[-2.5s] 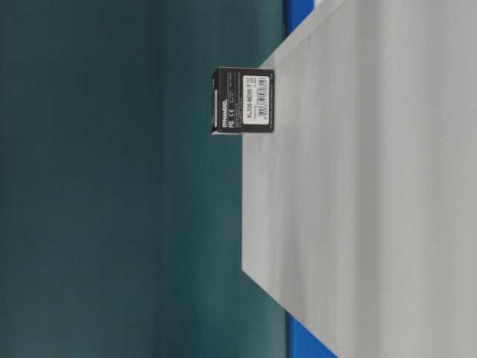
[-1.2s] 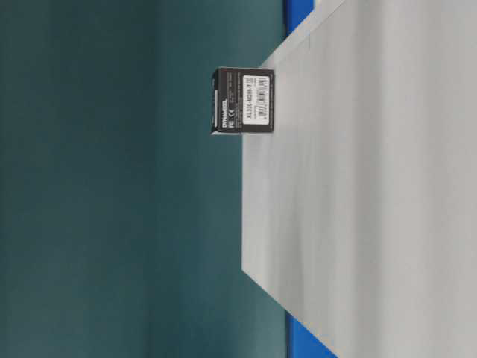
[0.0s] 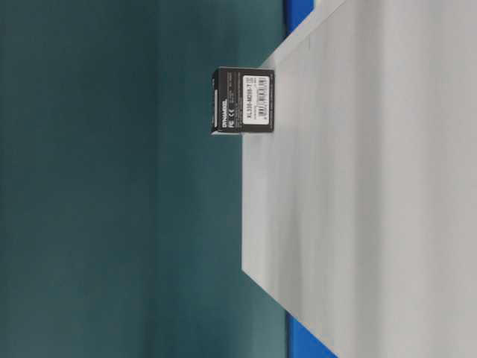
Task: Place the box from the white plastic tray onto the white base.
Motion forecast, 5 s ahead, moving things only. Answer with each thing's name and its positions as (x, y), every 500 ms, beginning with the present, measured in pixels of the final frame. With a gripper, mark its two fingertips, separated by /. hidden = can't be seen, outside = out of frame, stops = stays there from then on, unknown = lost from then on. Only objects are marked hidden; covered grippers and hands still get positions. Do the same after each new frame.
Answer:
black Dynamixel box: hidden hidden hidden hidden hidden hidden hidden hidden hidden (137, 37) (164, 56)
black robot gripper: outside outside outside outside outside outside outside outside outside (136, 22)/(139, 42) (164, 44)/(163, 61)

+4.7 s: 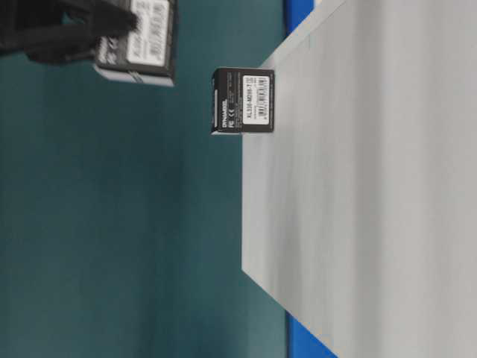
black Dynamixel box: (137, 37) (180, 67) (222, 76) (257, 80) (266, 79) stops
black robot gripper: (136, 22)/(139, 42) (180, 57)/(179, 73) (224, 67)/(219, 82) (260, 70)/(253, 85) (268, 70)/(260, 85) (274, 70)/(265, 85) (253, 74)/(244, 88) (232, 77)/(223, 91) (210, 81)/(203, 95) outside outside

